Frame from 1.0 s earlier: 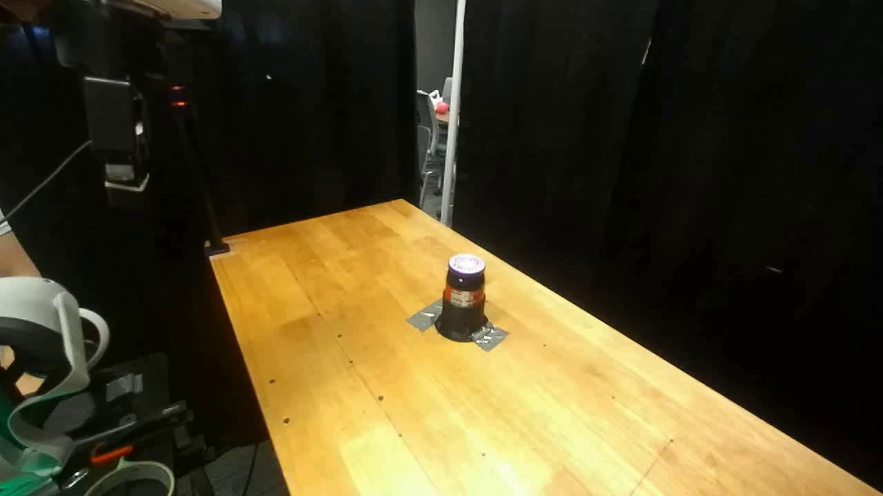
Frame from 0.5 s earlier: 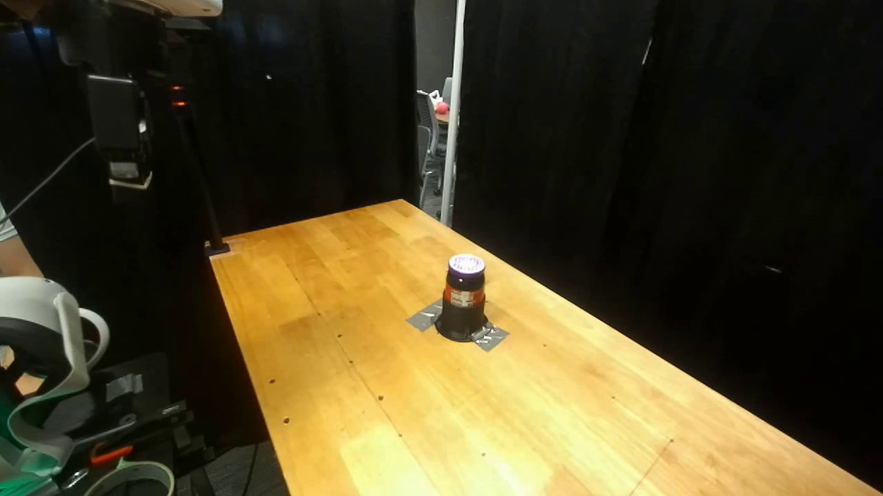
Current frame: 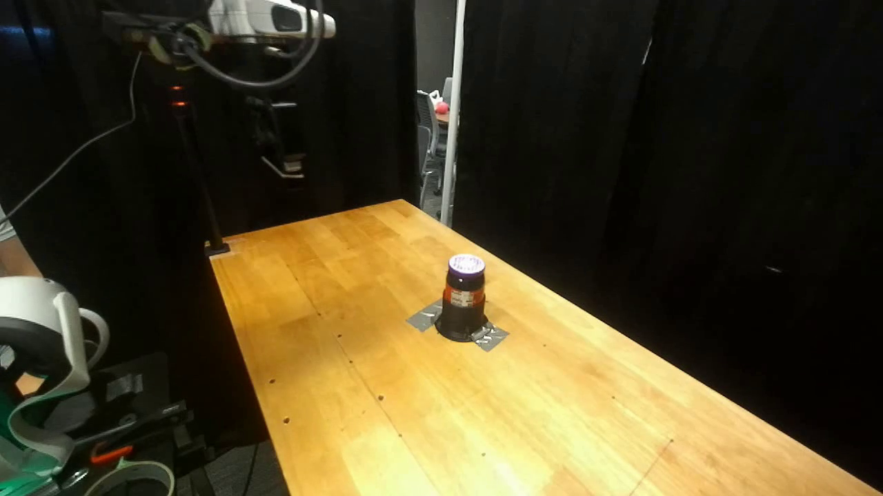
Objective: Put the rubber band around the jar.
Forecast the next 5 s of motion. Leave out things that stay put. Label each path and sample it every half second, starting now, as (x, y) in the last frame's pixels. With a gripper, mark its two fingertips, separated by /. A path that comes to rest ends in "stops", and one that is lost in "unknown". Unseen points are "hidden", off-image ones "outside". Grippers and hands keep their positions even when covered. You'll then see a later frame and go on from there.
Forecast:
rubber band: (283, 168) (378, 197) (436, 220) (467, 238) (480, 258) (484, 268) (475, 271) (459, 275) (451, 280) (450, 277) (457, 276)
gripper: (294, 186)/(276, 172) (399, 210)/(375, 195) (449, 236)/(426, 220) (481, 254)/(457, 236) (493, 275)/(470, 256) (496, 285)/(476, 265) (482, 293)/(464, 271) (463, 294)/(446, 267) (439, 302)/(427, 278) (426, 291)/(423, 284) (446, 279)/(444, 274)

